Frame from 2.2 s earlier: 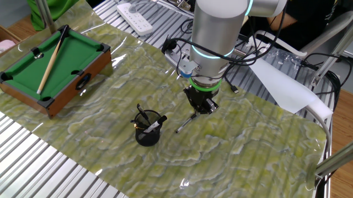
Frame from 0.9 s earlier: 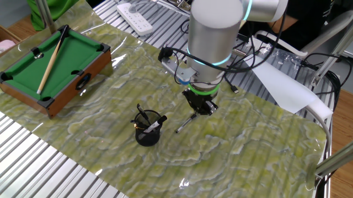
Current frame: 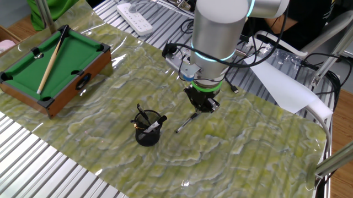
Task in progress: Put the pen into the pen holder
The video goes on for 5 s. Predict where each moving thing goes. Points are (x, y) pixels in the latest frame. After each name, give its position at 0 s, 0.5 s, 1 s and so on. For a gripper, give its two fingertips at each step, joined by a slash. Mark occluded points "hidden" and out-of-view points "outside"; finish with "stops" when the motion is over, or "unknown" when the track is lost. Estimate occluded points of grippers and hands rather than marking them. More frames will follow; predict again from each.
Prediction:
gripper: (200, 111)/(200, 111) (202, 107)/(202, 107) (207, 109)/(203, 106) (206, 110)/(202, 107) stops

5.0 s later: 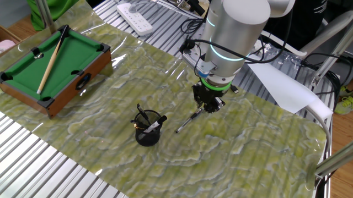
gripper: (206, 112)/(202, 108) (204, 109)/(200, 105) (204, 103)/(198, 97) (203, 106)/(199, 102) (202, 110)/(199, 107) (201, 111)/(198, 108) (201, 113)/(198, 110) stops

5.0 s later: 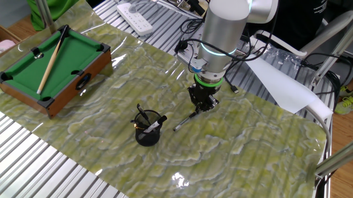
clear pen with black cap: (188, 119) (188, 118) (188, 112) (189, 104) (190, 98) (186, 94) (180, 94) (175, 94) (172, 94) (171, 96) (170, 98)
gripper: (201, 112)/(199, 110) (201, 111)/(200, 109) (202, 103)/(201, 101) (204, 97)/(203, 95) (204, 91)/(202, 90) (202, 88)/(200, 87) (195, 87)/(193, 85) (191, 86)/(189, 84) (187, 86)/(185, 84) (186, 89)/(184, 87) (185, 90)/(183, 88)

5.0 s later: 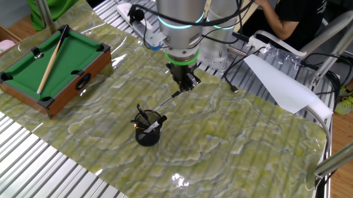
clear pen with black cap: (170, 98) (167, 101) (167, 101) (169, 98) (170, 96) (171, 94) (171, 93) (171, 92) (170, 92) (170, 91) (169, 88)

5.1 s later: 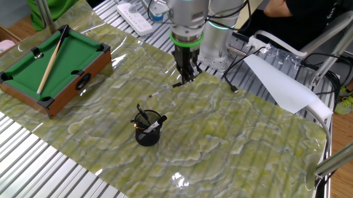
clear pen with black cap: (169, 88) (169, 85) (168, 82) (167, 80) (167, 81) (166, 81) (167, 81) (167, 80) (167, 80) (166, 81) (163, 84)
gripper: (188, 80)/(186, 78) (184, 73)/(183, 71) (185, 74)/(183, 72) (184, 74)/(183, 72) (184, 75)/(182, 73) (184, 75)/(182, 73) (184, 75)/(182, 73) (184, 74)/(182, 72) (183, 75)/(182, 73) (183, 76)/(181, 74) (176, 82)/(175, 80)

